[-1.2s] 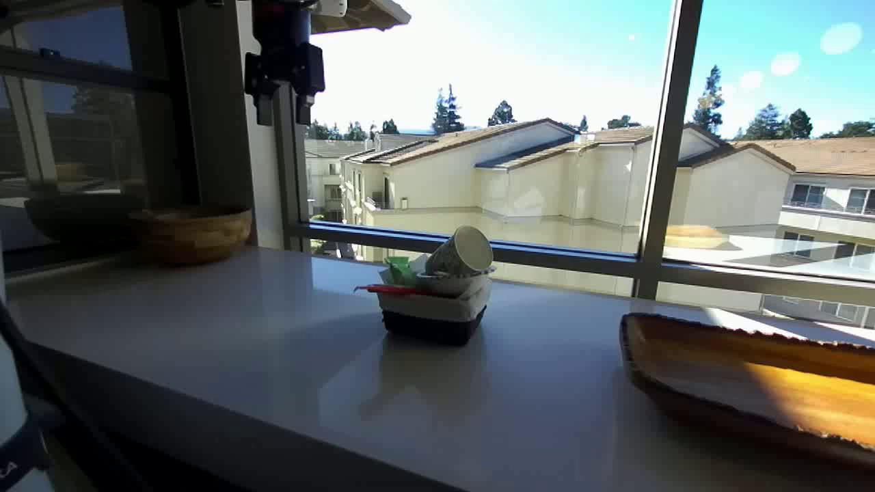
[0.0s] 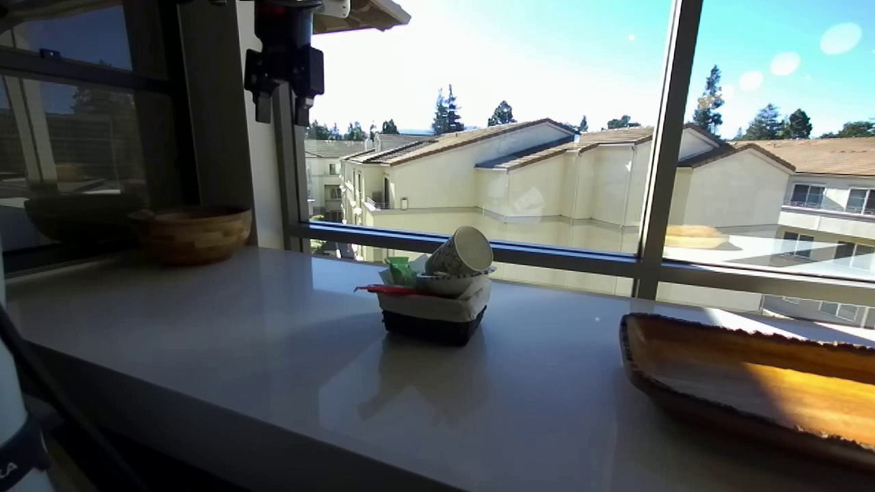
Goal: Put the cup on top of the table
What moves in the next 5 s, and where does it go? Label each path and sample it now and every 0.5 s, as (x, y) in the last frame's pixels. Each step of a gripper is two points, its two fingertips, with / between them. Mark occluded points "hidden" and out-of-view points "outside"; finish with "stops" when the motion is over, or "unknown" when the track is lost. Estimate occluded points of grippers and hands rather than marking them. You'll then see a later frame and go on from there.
patterned paper cup: (457, 257) (457, 257) (457, 257) (457, 257) (457, 257) (457, 257) (457, 257) (459, 255) (455, 231) (443, 197) (385, 184)
gripper: (303, 125)/(266, 122) (341, 144)/(305, 121) (429, 178)/(395, 151) (433, 179)/(400, 152) (458, 200)/(425, 174) (469, 231)/(440, 206) (462, 237)/(451, 227) (462, 232)/(459, 229) (459, 222)/(458, 221) (440, 172)/(439, 171) (376, 159)/(374, 159)

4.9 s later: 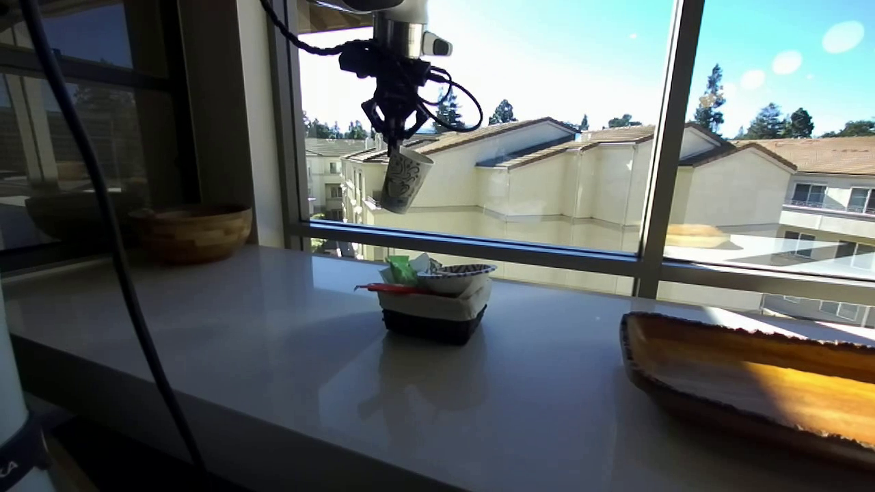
patterned paper cup: (403, 180) (337, 195) (323, 204) (319, 204) (306, 209) (301, 226) (301, 241) (301, 252) stops
gripper: (395, 158)/(393, 158) (322, 176)/(320, 176) (307, 184)/(305, 184) (305, 182)/(303, 182) (287, 194)/(285, 194) (284, 218)/(283, 218) (287, 231)/(286, 231) (286, 241)/(285, 241) (294, 235)/(284, 240) (310, 198)/(278, 205) (325, 167)/(280, 168)

